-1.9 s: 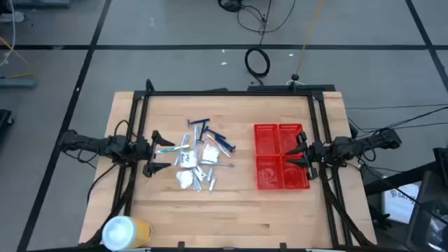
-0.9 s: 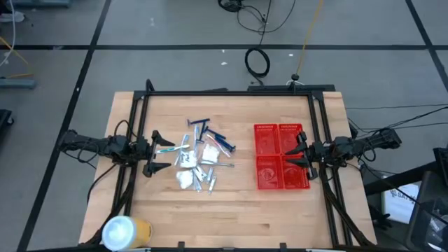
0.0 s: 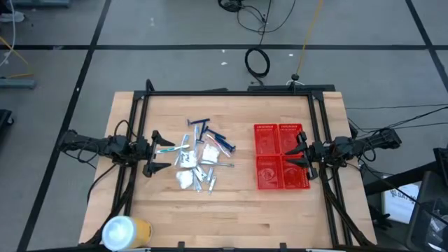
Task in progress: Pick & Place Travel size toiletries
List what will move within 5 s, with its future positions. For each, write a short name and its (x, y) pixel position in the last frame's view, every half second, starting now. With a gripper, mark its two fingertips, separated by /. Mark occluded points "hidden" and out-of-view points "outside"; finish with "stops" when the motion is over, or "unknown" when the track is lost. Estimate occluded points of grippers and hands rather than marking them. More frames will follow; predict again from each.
robot's left gripper: (176, 146)/(172, 165) (176, 146)/(172, 165) (176, 146)/(172, 165) (174, 140)/(174, 161) (173, 138)/(172, 158) (172, 130)/(176, 144) (169, 134)/(178, 147) (160, 139)/(170, 152) (164, 146)/(172, 158) (170, 152)/(173, 156) (172, 150)/(173, 150)

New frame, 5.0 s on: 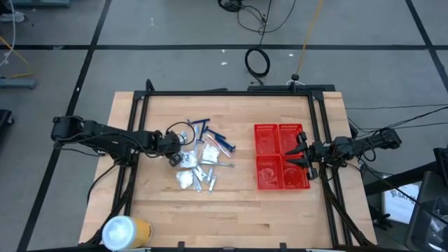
green and white toothbrush: (172, 148) hidden hidden hidden (178, 152) (178, 154) (178, 156) (177, 155) (195, 141) (221, 140) (241, 142)
robot's left gripper: (172, 150)/(173, 150) (186, 141)/(186, 141) (186, 140)/(186, 140) (172, 146)/(173, 146) (175, 149)/(176, 150) (174, 156)/(179, 161) (174, 159)/(178, 164) (175, 159)/(175, 160) (192, 139)/(192, 139) (230, 139)/(230, 140) (251, 142)/(251, 143)
robot's right gripper: (285, 162)/(284, 157) (285, 162)/(284, 157) (285, 161)/(284, 157) (285, 161)/(284, 157) (285, 161)/(284, 157) (285, 161)/(284, 157) (285, 161)/(284, 157) (285, 162)/(284, 157) (291, 155)/(289, 151) (290, 153)/(289, 148) (277, 139)/(279, 133)

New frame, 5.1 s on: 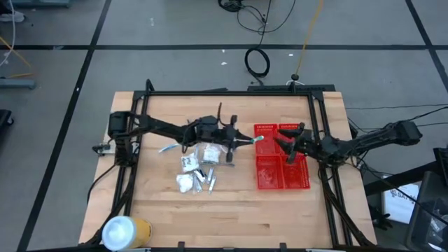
green and white toothbrush: (245, 142) (248, 137) (250, 137) (252, 135) (262, 132) (284, 128) (297, 122) hidden (289, 140) stops
robot's left gripper: (254, 141)/(254, 141) (256, 136)/(256, 136) (256, 137)/(256, 137) (256, 132)/(256, 134) (251, 121)/(253, 133) (234, 112)/(239, 122) (232, 108)/(237, 118) (233, 111)/(237, 121) (232, 111)/(237, 121) (221, 113)/(225, 122) (190, 127)/(196, 135)
robot's right gripper: (274, 139)/(277, 132) (255, 142)/(258, 131) (252, 136)/(255, 129) (253, 133)/(254, 133) (263, 126)/(264, 125) (281, 127)/(282, 127) (291, 140)/(292, 139) (293, 140)/(294, 139) (289, 141)/(294, 137) (270, 132)/(274, 127) (260, 131)/(262, 124)

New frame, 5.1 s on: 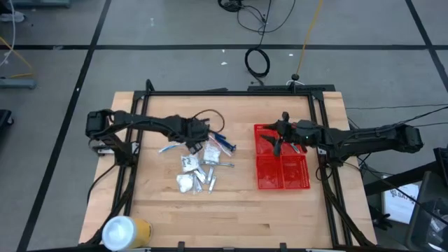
wrapped blue toothbrush: (174, 145) (173, 146) (173, 146) (181, 144) (205, 130) (227, 130) (238, 131) (250, 132) (251, 134) (253, 132) (257, 131)
robot's left gripper: (185, 130)/(191, 138) (168, 145)/(175, 152) (170, 149)/(175, 154) (174, 147)/(175, 147) (204, 129)/(204, 130) (233, 130)/(233, 130) (243, 132)/(243, 132) (253, 132)/(253, 133) (254, 134)/(254, 134) (253, 134)/(253, 136) (251, 125)/(251, 138)
robot's right gripper: (259, 135)/(261, 128) (258, 141)/(259, 134) (259, 142)/(259, 135) (259, 142)/(259, 135) (258, 141)/(259, 135) (257, 140)/(258, 134) (253, 134)/(254, 127) (251, 136)/(252, 126) (251, 134)/(252, 127) (251, 131)/(251, 131) (255, 128)/(255, 128)

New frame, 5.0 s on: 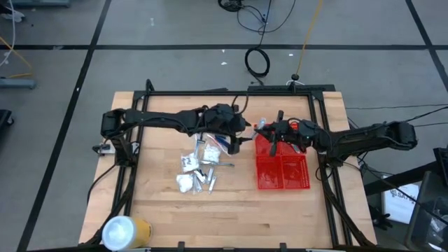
wrapped blue toothbrush: (257, 131) (279, 128) (287, 137) (288, 139) (290, 140) stops
robot's left gripper: (251, 125)/(251, 138) (227, 113)/(232, 125) (219, 107)/(226, 119) (219, 108)/(225, 120) (218, 109)/(225, 120) (213, 111)/(219, 122) (200, 122)/(208, 131) (190, 127)/(200, 133) (188, 131)/(198, 136) (186, 133)/(195, 137) (193, 134)/(194, 135)
robot's right gripper: (255, 128)/(255, 128) (276, 126)/(277, 126) (287, 130)/(288, 130) (288, 133)/(290, 131) (287, 135)/(292, 130) (285, 135)/(291, 129) (265, 128)/(269, 121) (261, 127)/(265, 120) stops

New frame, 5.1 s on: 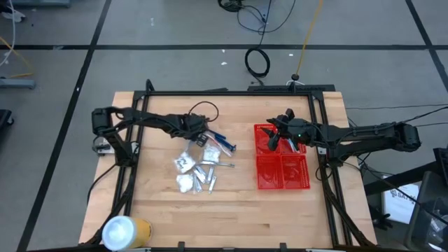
wrapped pale blue toothbrush: (192, 139) (198, 129) (216, 125) (234, 123) (237, 129) (237, 129) (237, 130) (242, 129) (263, 127) (276, 129) (287, 131)
robot's left gripper: (193, 133)/(195, 134) (205, 118)/(207, 119) (231, 111)/(232, 113) (241, 119)/(241, 121) (242, 124)/(242, 126) (242, 124)/(242, 126) (242, 125)/(242, 127) (242, 111)/(244, 124) (226, 102)/(234, 117) stops
robot's right gripper: (261, 127)/(265, 120) (261, 127)/(265, 120) (253, 130)/(256, 123) (241, 132)/(243, 124) (236, 139)/(236, 130) (234, 137)/(234, 131) (234, 134)/(234, 133) (235, 134)/(235, 133) (266, 129)/(266, 128) (286, 133)/(286, 133) (289, 137)/(290, 136)

